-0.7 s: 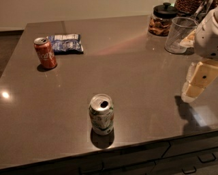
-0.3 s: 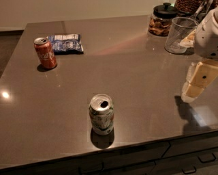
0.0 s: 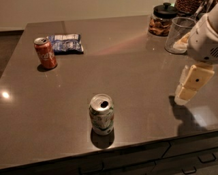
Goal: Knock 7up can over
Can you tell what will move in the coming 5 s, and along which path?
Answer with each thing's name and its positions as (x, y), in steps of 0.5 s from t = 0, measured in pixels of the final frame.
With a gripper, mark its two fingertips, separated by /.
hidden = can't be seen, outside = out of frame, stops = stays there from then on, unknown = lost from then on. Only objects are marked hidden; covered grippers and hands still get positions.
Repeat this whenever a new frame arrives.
green and white 7up can: (102, 115) (102, 115) (102, 115) (102, 115) (102, 115) (99, 111) (102, 104) (107, 95) (113, 85) (117, 78) (117, 79)
robot gripper: (174, 46)/(179, 103) (151, 57)/(157, 112) (133, 64)/(139, 120) (117, 71)/(123, 126) (101, 77)/(107, 133) (90, 91)/(92, 123) (91, 89)/(94, 114) (97, 81)/(99, 104) (103, 74)/(106, 95) (108, 70)/(112, 89) (109, 72)/(113, 90)

